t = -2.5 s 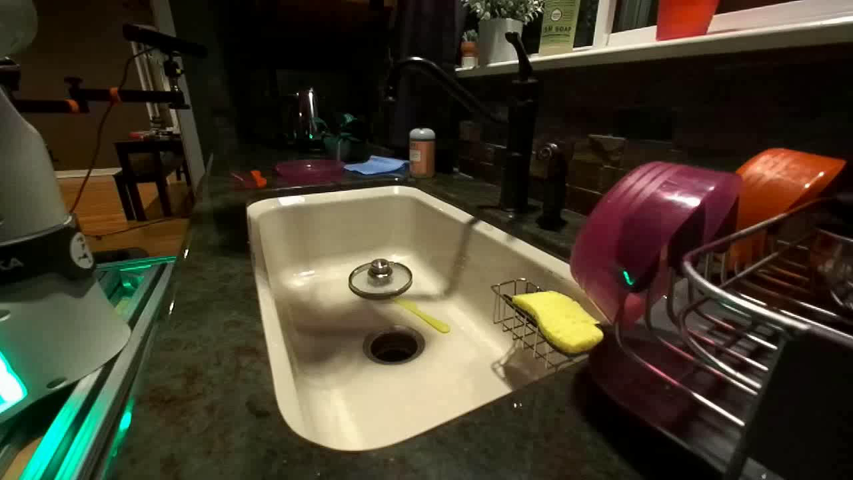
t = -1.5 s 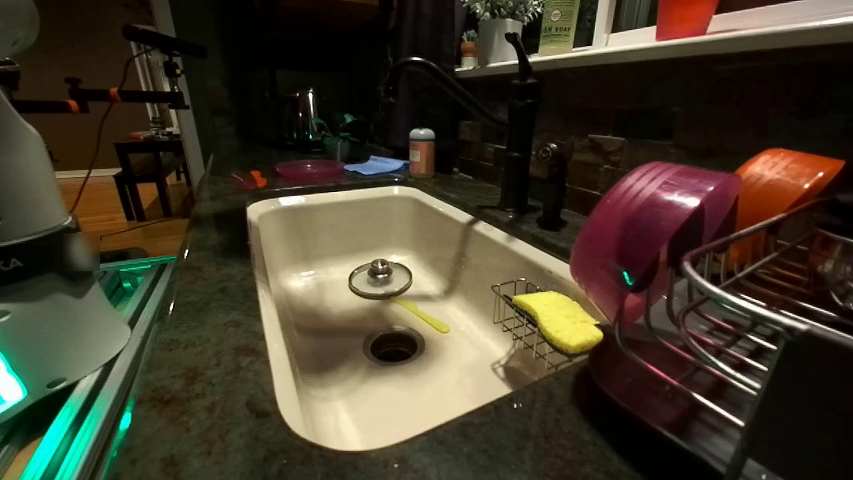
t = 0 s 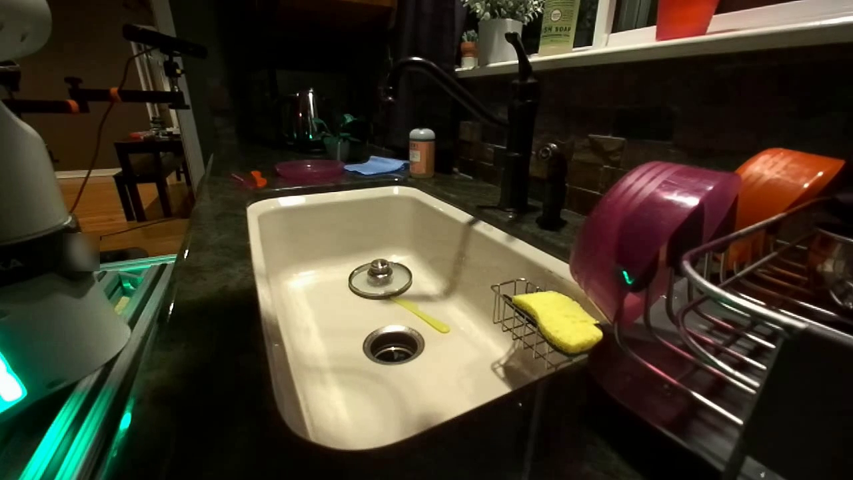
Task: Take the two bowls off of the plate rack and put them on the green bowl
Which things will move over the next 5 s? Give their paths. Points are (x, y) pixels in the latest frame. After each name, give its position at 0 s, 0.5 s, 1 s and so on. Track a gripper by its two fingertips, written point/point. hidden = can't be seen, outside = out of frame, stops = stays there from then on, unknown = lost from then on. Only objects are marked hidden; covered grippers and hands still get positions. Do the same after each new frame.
black robot gripper: outside outside outside outside (533, 19)/(644, 52) (538, 22)/(659, 67) (544, 27)/(681, 87) (582, 29)/(730, 108) (611, 60)/(757, 140) (621, 91)/(774, 176) (615, 118)/(758, 209)

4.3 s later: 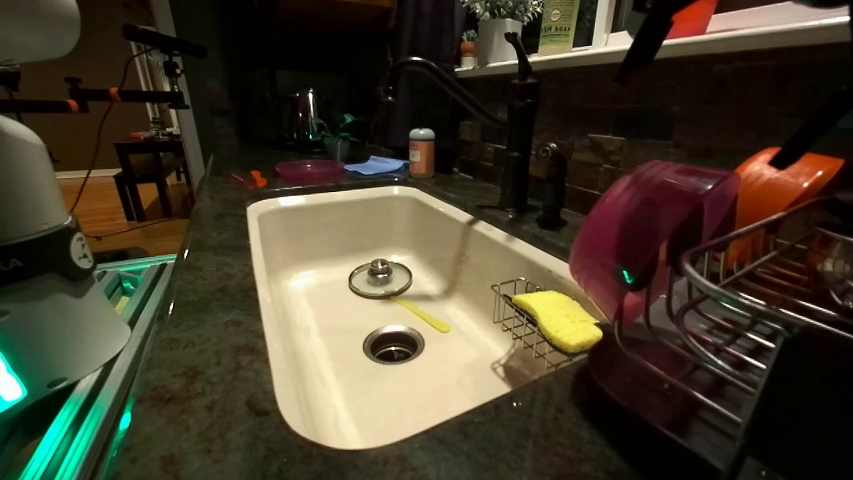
purple bowl: (652, 240) (652, 240) (652, 240) (650, 242) (642, 246) (639, 244) (641, 226) (635, 199) (610, 176) (586, 159) (576, 163)
black robot gripper: (622, 81)/(778, 164) (617, 109)/(766, 200) (610, 132)/(732, 222) (622, 159)/(686, 219) (608, 170)/(663, 186) (601, 172)/(652, 168) (599, 165)/(638, 161) (587, 155)/(614, 151) (564, 136)/(582, 136) (542, 121)/(555, 124) (533, 127)/(547, 132)

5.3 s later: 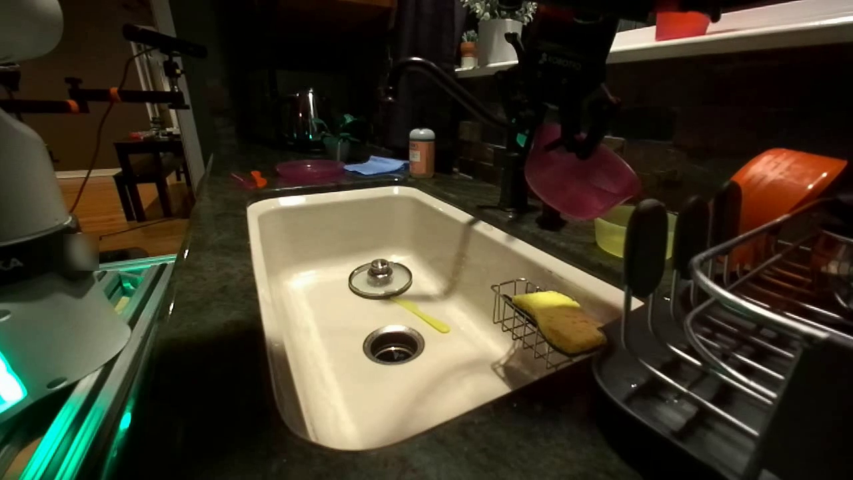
purple bowl: (581, 175) (582, 176) (596, 179) (614, 181) (632, 184) (639, 186) (639, 193) (641, 198) (639, 210) (634, 226) (633, 228)
black robot gripper: (536, 143)/(549, 147) (537, 146)/(550, 150) (550, 151)/(565, 155) (567, 155)/(582, 159) (583, 158)/(600, 162) (590, 161)/(607, 165) (588, 169)/(606, 173) (590, 174)/(608, 178) (587, 180)/(611, 181) (574, 189)/(624, 189) (560, 186)/(643, 192)

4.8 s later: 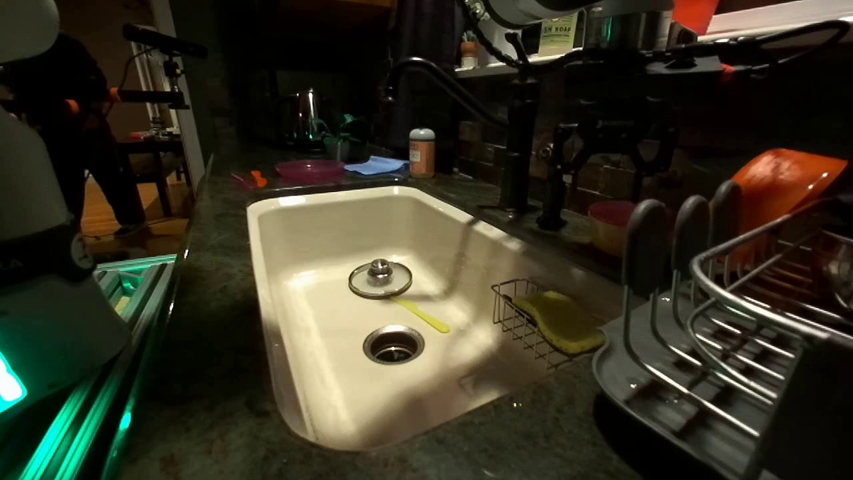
orange bowl: (778, 207) (778, 207) (778, 207) (778, 207) (778, 207) (778, 207) (778, 207) (778, 207) (778, 207) (722, 217) (591, 242)
black robot gripper: (562, 189)/(636, 195) (557, 175)/(646, 181) (554, 148)/(640, 153) (579, 89)/(673, 95) (652, 39)/(789, 47) (700, 35)/(852, 51) (762, 73)/(852, 113) (754, 100)/(852, 149) (746, 127)/(852, 184) (762, 146)/(805, 177) (756, 152)/(793, 167)

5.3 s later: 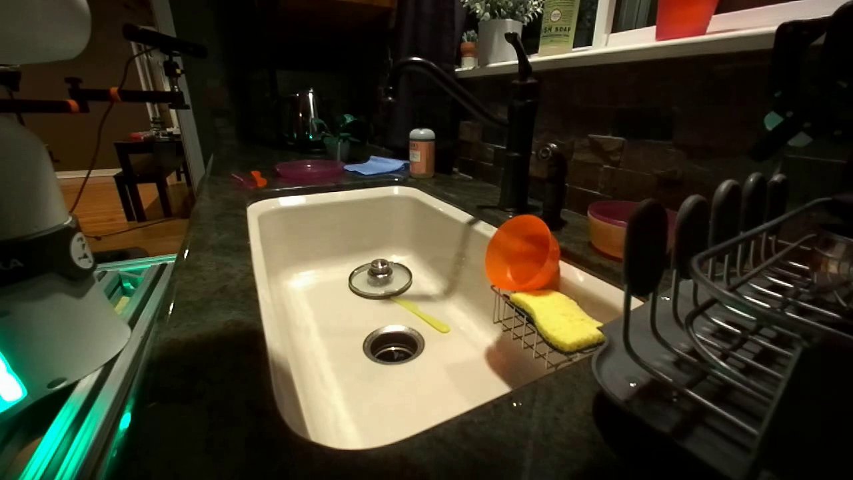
orange bowl: (521, 255) (441, 298) (401, 322) (395, 329) stops
black robot gripper: (753, 155)/(786, 161) (729, 130)/(781, 162) (698, 96)/(774, 149) (635, 66)/(712, 121) (564, 89)/(640, 139) (492, 145)/(561, 202) (472, 178)/(534, 221) (437, 198)/(490, 236) (394, 232)/(441, 269) (381, 269)/(426, 305) (391, 296)/(437, 328)

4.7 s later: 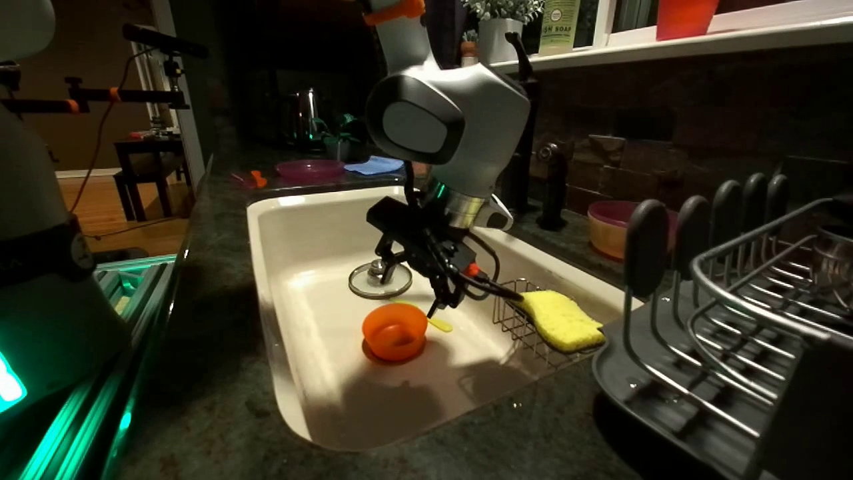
orange bowl: (395, 332) (395, 332) (395, 332) (394, 332) (402, 325) (391, 299) (381, 269) (395, 232) (450, 184) (520, 169) (598, 189)
black robot gripper: (382, 281)/(428, 317) (395, 304)/(442, 334) (403, 319)/(435, 339) (410, 332)/(426, 343) (423, 333)/(429, 338) (413, 313)/(418, 317) (403, 283)/(408, 287) (418, 242)/(424, 247) (476, 185)/(484, 189) (544, 167)/(554, 171) (629, 187)/(638, 191)

